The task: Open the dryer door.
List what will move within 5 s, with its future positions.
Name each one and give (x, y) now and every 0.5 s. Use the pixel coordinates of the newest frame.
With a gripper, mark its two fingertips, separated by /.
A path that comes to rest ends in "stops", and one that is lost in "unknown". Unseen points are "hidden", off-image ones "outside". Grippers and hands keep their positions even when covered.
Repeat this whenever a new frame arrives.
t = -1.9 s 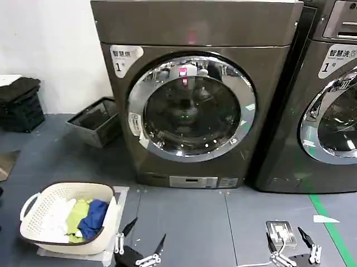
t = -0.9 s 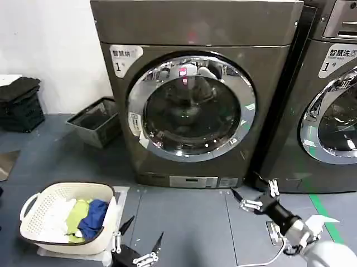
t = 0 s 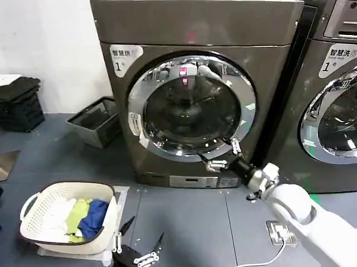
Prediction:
round chrome and glass dryer door: (191, 109) (191, 109) (191, 109) (191, 108) (191, 108) (191, 108) (191, 108) (191, 108) (190, 110) (187, 115) (183, 121)
left gripper: (134, 216)/(163, 232) (135, 216)/(164, 232) (134, 215)/(163, 231) (133, 215)/(162, 231) (132, 215)/(161, 231) (132, 215)/(160, 230) (132, 214)/(161, 230) (133, 215)/(162, 230) (129, 214)/(158, 229) (114, 210)/(144, 222) (89, 204)/(121, 211)
right gripper: (197, 153)/(220, 137) (177, 144)/(197, 128) (158, 139)/(179, 122) (147, 135)/(167, 118) (138, 132)/(157, 116) (130, 131)/(149, 114) (125, 130)/(143, 113) (123, 133)/(140, 115) (121, 141)/(137, 120) (119, 155)/(135, 130) (117, 171)/(133, 142)

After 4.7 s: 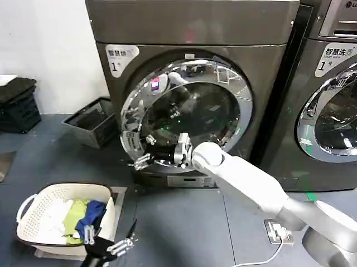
round chrome and glass dryer door: (186, 117) (181, 123) (182, 131) (189, 141) (200, 149) (213, 153) (225, 157) (258, 165) (292, 169) (304, 168) (311, 162)
left gripper: (105, 209)/(137, 219) (78, 201)/(110, 206) (82, 189)/(113, 196) (98, 178)/(126, 187) (121, 168)/(147, 182) (152, 159)/(173, 181) (185, 156)/(204, 181) (214, 160)/(231, 186) (238, 165)/(254, 193) (263, 168)/(280, 197) (283, 168)/(302, 196)
right gripper: (118, 161)/(134, 134) (116, 177)/(133, 147) (126, 201)/(140, 164) (143, 223)/(152, 180) (169, 243)/(173, 194) (197, 241)/(203, 197) (247, 227)/(259, 192) (288, 224)/(312, 197) outside outside outside

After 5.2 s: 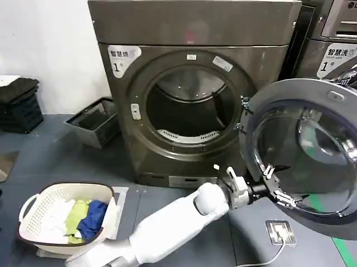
round chrome and glass dryer door: (313, 158) (313, 155) (313, 151) stops
left gripper: (291, 167)/(310, 195) (289, 164)/(309, 190) (287, 161)/(308, 186) (278, 166)/(299, 193) (216, 169)/(238, 192) (161, 174)/(175, 195) (130, 181)/(129, 200) (98, 187)/(83, 204) (75, 193)/(53, 210) (67, 198)/(45, 216) (60, 202)/(39, 222)

